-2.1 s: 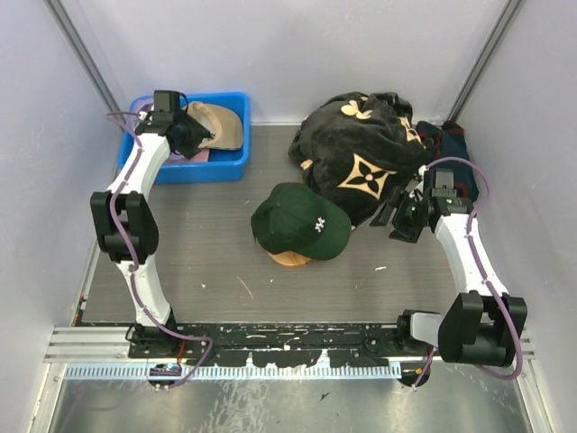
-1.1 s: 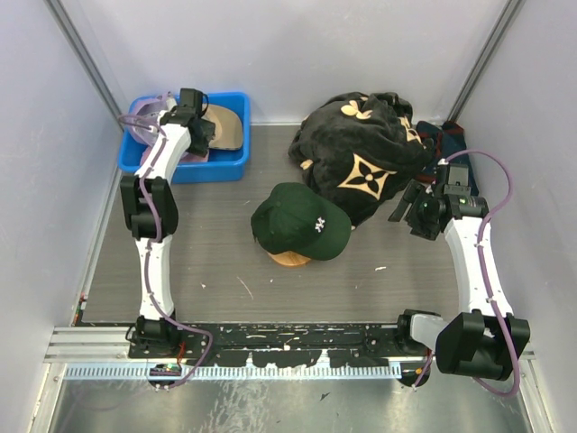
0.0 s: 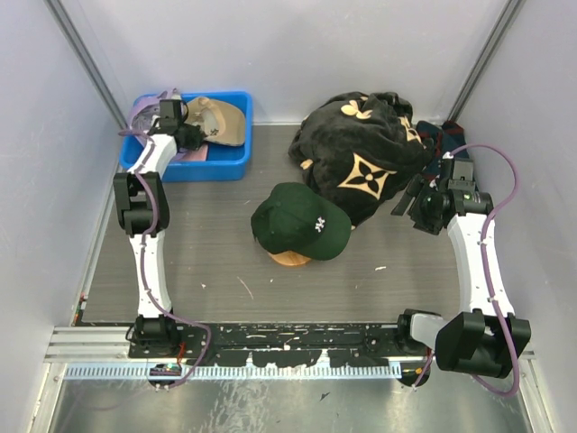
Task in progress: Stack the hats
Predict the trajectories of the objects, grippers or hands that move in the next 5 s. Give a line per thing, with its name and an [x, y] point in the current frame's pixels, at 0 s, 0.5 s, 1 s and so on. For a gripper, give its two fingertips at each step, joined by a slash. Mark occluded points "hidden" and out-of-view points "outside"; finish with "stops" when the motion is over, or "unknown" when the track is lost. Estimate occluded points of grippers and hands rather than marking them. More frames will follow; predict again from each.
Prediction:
tan cap: [215, 121] [222, 107] [232, 80] [239, 85] [241, 91] [243, 93] [242, 92] [249, 92] [247, 126] [270, 125] [292, 141]
pink cap: [176, 150] [186, 150] [190, 150] stops
purple cap: [157, 121] [174, 122] [187, 123] stops
blue plastic bin: [187, 136] [197, 136] stops
robot's left gripper: [206, 137]/[206, 137] [216, 103]/[216, 103] [215, 94]/[215, 94] [218, 103]/[218, 103] [222, 103]/[222, 103] [221, 111]/[221, 111] [221, 115]/[221, 115] [233, 115]/[233, 115] [232, 104]/[232, 104] [232, 113]/[228, 114] [223, 166]/[224, 163]
robot's right gripper: [394, 213]/[415, 225] [389, 209]/[409, 220] [385, 204]/[403, 216] [384, 150]/[400, 163] [332, 114]/[332, 134] [316, 118]/[304, 143] [309, 113]/[295, 138] [291, 117]/[279, 139] [284, 124]/[283, 125] [304, 121]/[303, 123] [339, 125]/[339, 126]

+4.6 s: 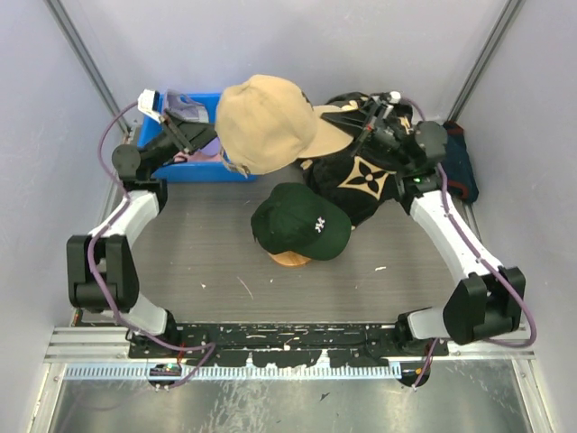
tan cap: [277, 124] [298, 147] [300, 153] [301, 162] [300, 166] [296, 174] [289, 185] [281, 201] [290, 201] [287, 188] [286, 187]
robot's left gripper: [224, 125]/[222, 123] [224, 180]/[226, 176] [238, 222]/[245, 214] [243, 231]/[250, 223] [246, 229]/[253, 222] [253, 228]/[260, 221] [256, 223]/[258, 221] [256, 223]/[258, 222] [257, 223]/[258, 222] [256, 226]/[256, 226] [255, 232]/[255, 232]
robot's right gripper: [321, 117]/[320, 118] [338, 130]/[337, 131] [336, 135]/[336, 137] [336, 148]/[335, 149] [335, 150]/[335, 151] [334, 155]/[334, 157] [318, 170]/[318, 171] [312, 188]/[312, 189] [320, 196]/[321, 197] [320, 184]/[320, 185] [320, 180]/[320, 182]

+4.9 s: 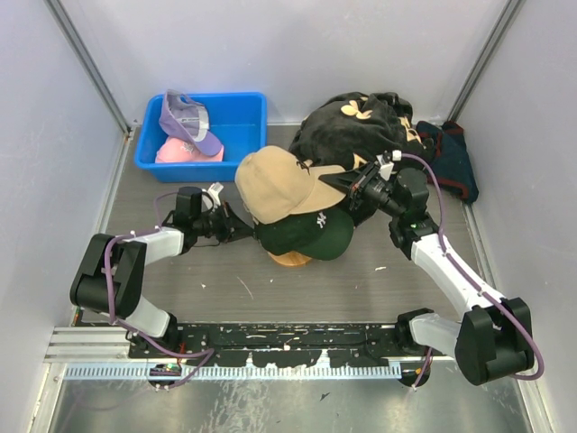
tan cap: [286, 184] [290, 200] [295, 208] [297, 214] [300, 218] [302, 221] [304, 224] [305, 227] stops
robot's left gripper: [255, 231]/[255, 231] [255, 232]/[255, 232] [255, 232]/[255, 232] [255, 232]/[255, 232] [255, 233]/[255, 233] [255, 234]/[255, 234] [255, 235]/[255, 235] [256, 238]/[256, 238] [255, 245]/[255, 245] stops
robot's right gripper: [320, 178]/[320, 179] [322, 193]/[322, 194] [326, 202]/[327, 203] [327, 207]/[328, 208] [329, 213]/[331, 218] [331, 225]/[337, 233] [337, 234]/[337, 234] [338, 239]/[338, 240] [339, 239]/[339, 239] [336, 241]/[342, 247] [353, 258]/[366, 267]

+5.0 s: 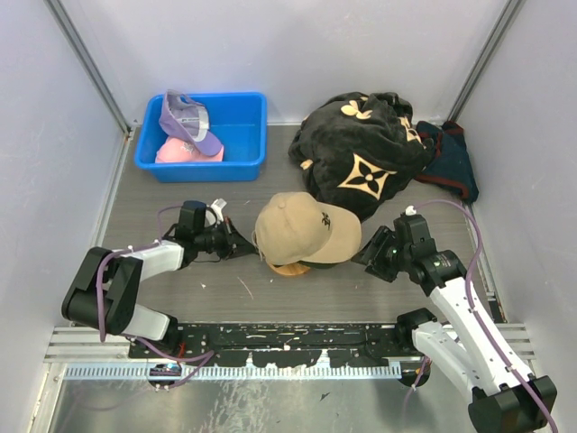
pink cap: [190, 150] [190, 150] [190, 150] [190, 150] [190, 150] [190, 150] [190, 150] [192, 150] [203, 149] [212, 149] [204, 147]
purple cap: [189, 122] [189, 122] [189, 122] [189, 122] [189, 122] [189, 122] [189, 122] [191, 121] [197, 121] [207, 123] [207, 110]
robot's left gripper: [256, 249]/[256, 249] [253, 247]/[253, 247] [243, 241]/[249, 236] [234, 232]/[240, 225] [213, 177]/[220, 168] [182, 146]/[191, 136] [154, 148]/[171, 137] [156, 157]/[179, 146] [171, 155]/[192, 144] [197, 152]/[197, 152] [189, 143]/[189, 143]
robot's right gripper: [354, 259]/[367, 268] [364, 258]/[379, 267] [364, 258]/[379, 266] [361, 255]/[376, 264] [363, 253]/[379, 261] [367, 241]/[383, 249] [369, 234]/[387, 242] [370, 230]/[387, 239] [369, 229]/[386, 237] [370, 229]/[386, 237] [366, 226]/[383, 234]

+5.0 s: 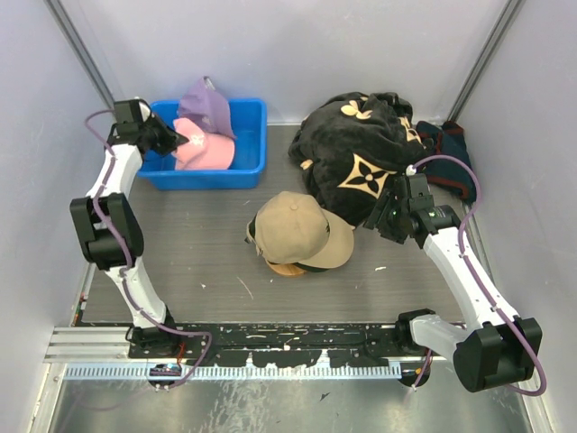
pink cap: [203, 147] [186, 143] [198, 133] [231, 127] [261, 135] [265, 141] [266, 149] [268, 139] [274, 135] [282, 135] [288, 135]
purple cap: [206, 109] [216, 119] [217, 122] hidden [217, 122] stops
robot's left gripper: [185, 141]/[185, 141] [166, 140]/[166, 140] [171, 122]/[171, 122] [214, 120]/[214, 120] [238, 130]/[238, 130] [244, 135]/[244, 135] [238, 144]/[246, 135] [191, 160]/[211, 147] [219, 210]/[230, 201] [239, 212]/[248, 207] [240, 219]/[249, 215]
robot's right gripper: [366, 225]/[382, 233] [363, 225]/[379, 233] [363, 195]/[380, 203] [331, 155]/[343, 162] [301, 157]/[310, 163] [294, 152]/[304, 158] [296, 150]/[296, 150] [298, 140]/[298, 141] [324, 131]/[324, 131] [327, 132]/[328, 133] [328, 135]/[328, 135]

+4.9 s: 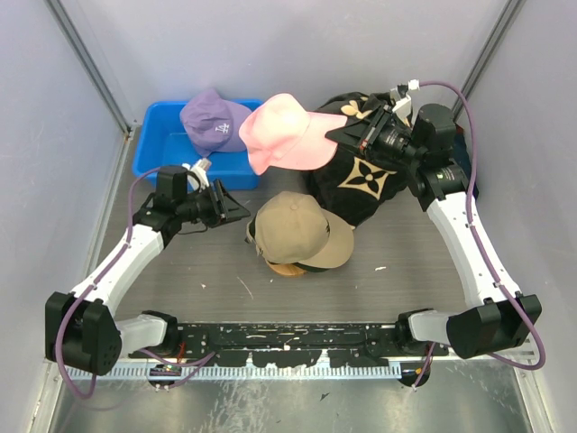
pink cap: [288, 134] [288, 135] [290, 142] [282, 170] [280, 200] [297, 213] [296, 219] [297, 229] [298, 232] stops
robot's left gripper: [241, 217]/[249, 213] [243, 229]/[252, 224] [248, 229]/[252, 227] [251, 233]/[252, 233] [254, 233]/[254, 233] [254, 234]/[254, 234] [254, 234]/[254, 234] [255, 235]/[255, 235] stops
robot's right gripper: [328, 135]/[328, 135] [328, 135]/[328, 136] [329, 141]/[329, 141] [317, 167]/[317, 167] [317, 197]/[318, 197] [339, 213]/[339, 214] [338, 224]/[338, 225] [342, 232]/[342, 232] [342, 239]/[342, 239] [343, 243]/[345, 246] [343, 242]/[347, 246]

